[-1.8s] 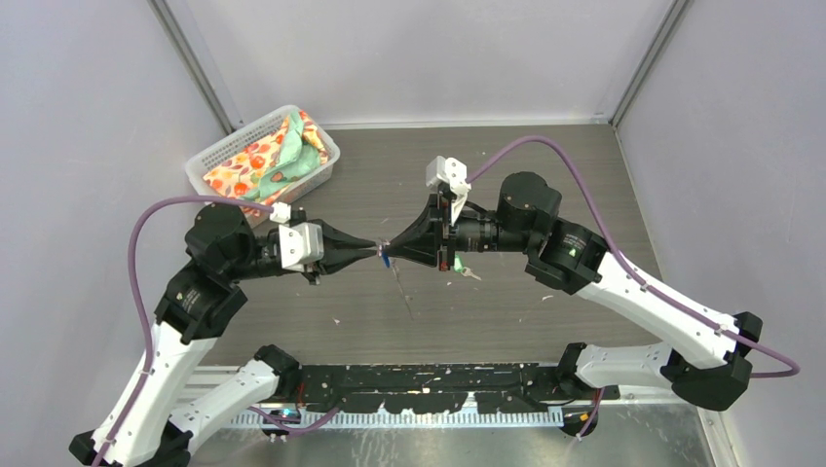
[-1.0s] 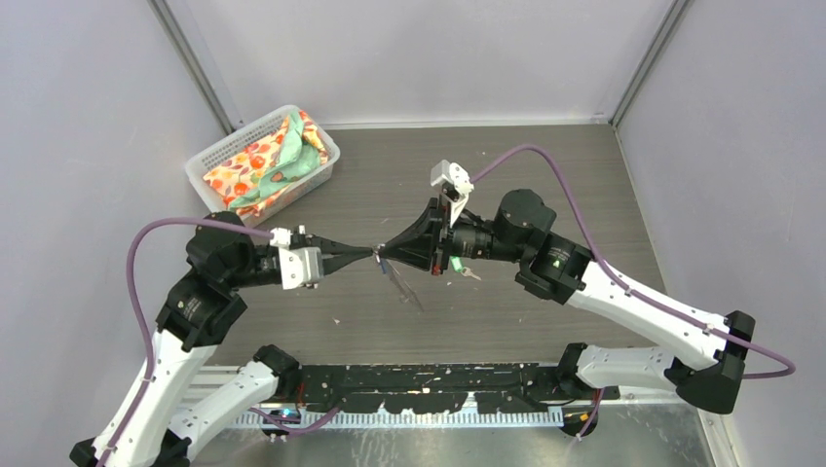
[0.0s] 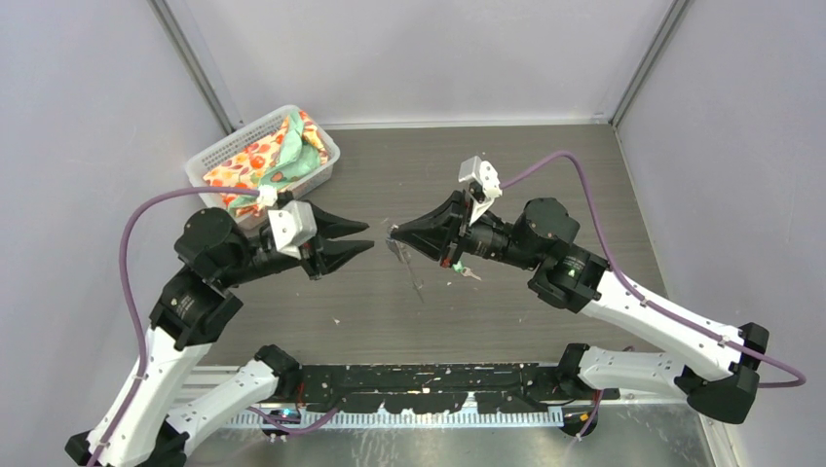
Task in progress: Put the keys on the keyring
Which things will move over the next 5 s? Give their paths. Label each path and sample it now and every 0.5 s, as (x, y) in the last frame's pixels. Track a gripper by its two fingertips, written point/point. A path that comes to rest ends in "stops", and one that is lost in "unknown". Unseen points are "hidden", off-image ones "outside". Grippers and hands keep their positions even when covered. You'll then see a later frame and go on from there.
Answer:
metal keyring plate with small rings: (408, 268) (394, 268) (400, 270) (374, 281) (372, 277) (377, 274) (383, 264) (385, 258) (397, 263) (412, 242) (413, 222)
key with blue tag: (392, 243) (386, 242) (386, 249) (378, 249) (381, 247) (387, 243) (391, 234) (390, 232) hidden (388, 212) (412, 270)
robot's left gripper: (371, 226)/(375, 239) (388, 243)/(390, 255) (378, 247)/(378, 248) (376, 246)/(376, 247) (378, 249)/(378, 250) (384, 239)/(384, 240) (385, 231)/(385, 232) (384, 231)/(385, 232) (375, 203)/(381, 217) (344, 186)/(368, 235) (384, 260)/(380, 295)
robot's right gripper: (393, 230)/(393, 230) (387, 235)/(387, 235) (388, 237)/(388, 236) (397, 240)/(400, 231) (401, 268)/(413, 236) (410, 299)/(426, 265) (387, 290)/(402, 263) (390, 254)/(398, 234) (404, 258)/(404, 258) (427, 228)/(427, 228) (420, 210)/(421, 210)

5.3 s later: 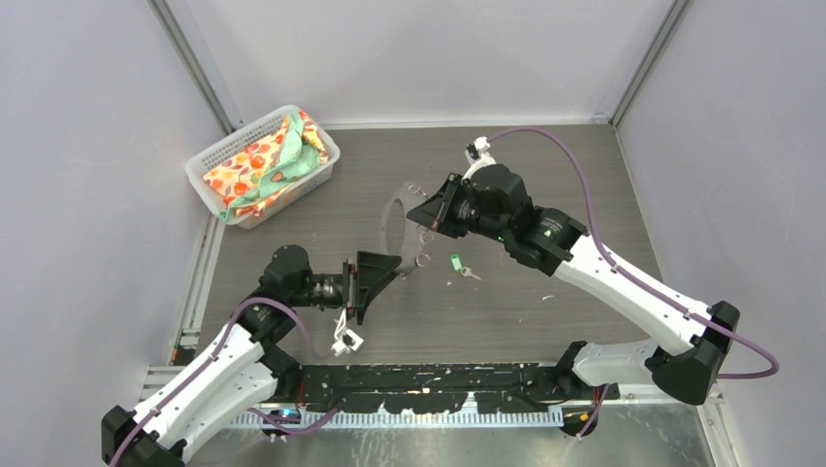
metal keyring plate with small rings: (407, 230) (404, 230) (404, 231) (402, 230) (400, 228) (399, 231) (401, 257) (403, 283) (404, 306) stops
robot's left gripper: (400, 261)/(397, 274) (399, 279)/(398, 283) (401, 284)/(399, 288) (405, 283)/(401, 288) (409, 274)/(408, 276) (405, 279)/(404, 280) (390, 272)/(390, 279) (394, 263)/(395, 272) (394, 265)/(394, 266) (386, 270)/(386, 271) (355, 239)/(360, 266)
robot's right gripper: (412, 217)/(412, 217) (411, 216)/(412, 216) (411, 218)/(411, 218) (410, 219)/(411, 219) (410, 216)/(411, 217) (407, 216)/(408, 217) (395, 216)/(420, 224) (428, 233)/(452, 209) (412, 279)/(413, 243) (431, 344)/(441, 306) (421, 350)/(418, 314)

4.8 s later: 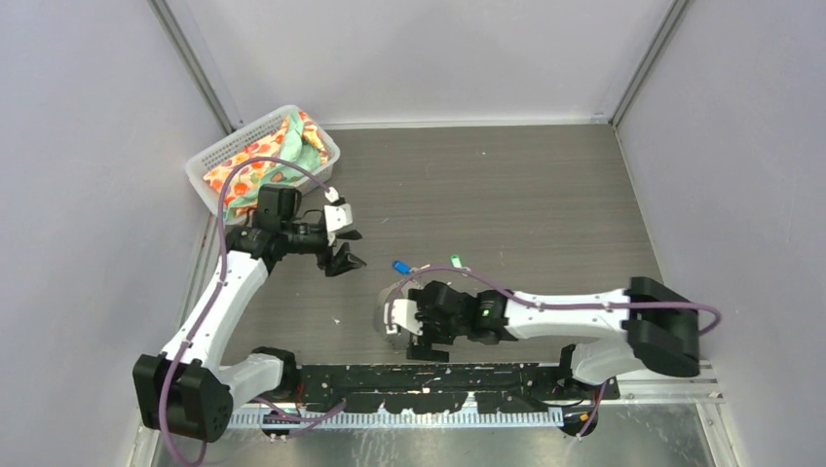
robot's left gripper: (361, 239)/(366, 264) (355, 242)/(360, 269) (355, 258)/(357, 289) (366, 295)/(360, 323) (368, 283)/(367, 302) (371, 288)/(367, 307) (367, 298)/(363, 316) (365, 303)/(362, 321) stops
robot's right gripper: (425, 351)/(425, 311) (414, 335)/(413, 325) (411, 318)/(411, 318) (396, 298)/(396, 298) (390, 272)/(390, 272) (413, 315)/(420, 290) (420, 327)/(421, 303) (409, 315)/(409, 296) (409, 308)/(409, 308) (404, 294)/(406, 284) (406, 313)/(418, 295)

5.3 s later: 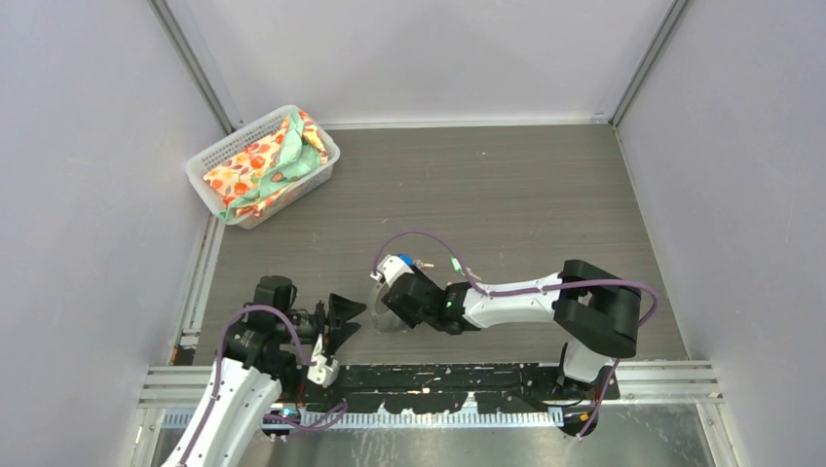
metal keyring plate with small rings: (396, 301) (399, 301) (399, 301) (399, 301) (408, 296) (408, 295) (399, 290) (387, 285) (371, 288) (375, 287) (380, 285)
key with blue tag: (413, 262) (413, 262) (413, 262) (413, 262) (429, 259) hidden hidden (417, 303) (370, 301) (358, 309) (364, 314)
robot's left gripper: (365, 308)/(360, 326) (365, 309)/(360, 327) (365, 310)/(360, 328) (365, 310)/(360, 328) (365, 311)/(360, 328) (369, 307)/(362, 331) (371, 290)/(369, 330) (366, 270)/(373, 288) (373, 273)/(375, 281) (374, 278)/(374, 287) (373, 271)/(373, 281)
robot's right gripper: (406, 308)/(421, 291) (414, 311)/(426, 299) (418, 317)/(430, 306) (419, 312)/(423, 307) (422, 311)/(422, 311) (413, 291)/(413, 291) (402, 280)/(402, 280) (392, 266)/(392, 266) (397, 275)/(414, 252) (385, 293)/(391, 266) (373, 303)/(378, 281)

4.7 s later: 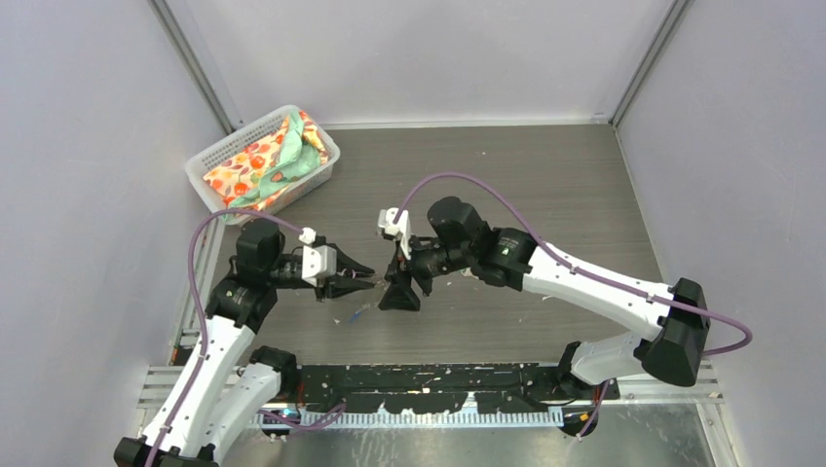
key with blue tag: (359, 313) (369, 314) (380, 315) (388, 315) (393, 314) (391, 312) (388, 313) (398, 322) (393, 321) (397, 326) (401, 331)
robot's left gripper: (374, 274)/(374, 283) (373, 265)/(373, 274) (365, 238)/(366, 288) (367, 260)/(367, 264) (371, 265)/(371, 265) (370, 268)/(370, 269) (369, 258)/(368, 276) (358, 253)/(361, 283) (360, 253)/(362, 267) stops
robot's right gripper: (381, 306)/(385, 280) (366, 288)/(366, 287) (386, 288)/(387, 286) (393, 292)/(393, 290) (394, 289)/(395, 286) (388, 275)/(390, 258) (386, 270)/(386, 270) (382, 264)/(382, 264) stops

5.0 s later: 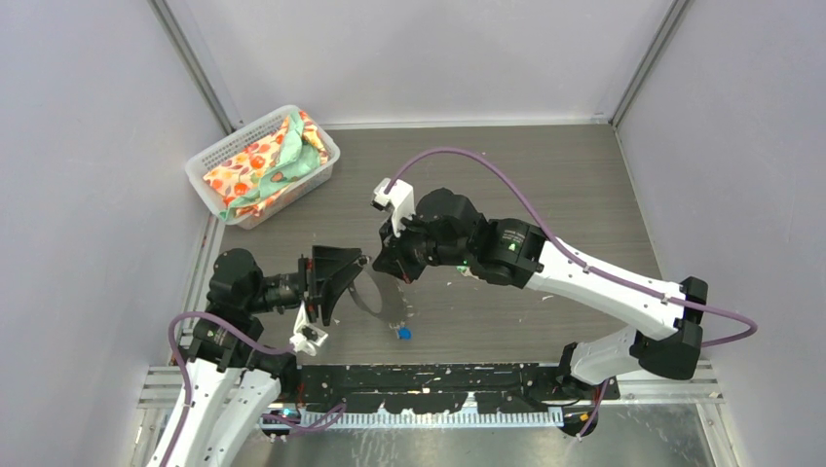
key with blue tag: (401, 332) (394, 327) (391, 330) (401, 342) (398, 345) (389, 337) (387, 325) (384, 313) (384, 318) (400, 324) (398, 319)
robot's left gripper: (361, 252)/(363, 266) (362, 255)/(362, 259) (361, 258)/(361, 259) (363, 267)/(363, 267) (364, 276)/(364, 277) (369, 270)/(369, 270) (373, 268)/(373, 268) (374, 263)/(374, 263) (374, 262)/(374, 263) (375, 254)/(373, 273) (376, 259)/(374, 279)
robot's right gripper: (376, 266)/(376, 266) (372, 264)/(372, 264) (372, 268)/(372, 268) (377, 274)/(377, 274) (381, 284)/(381, 284) (382, 283)/(383, 277) (385, 291)/(389, 260) (375, 273)/(379, 252) (377, 267)/(377, 267) (387, 273)/(387, 273) (388, 278)/(388, 278)

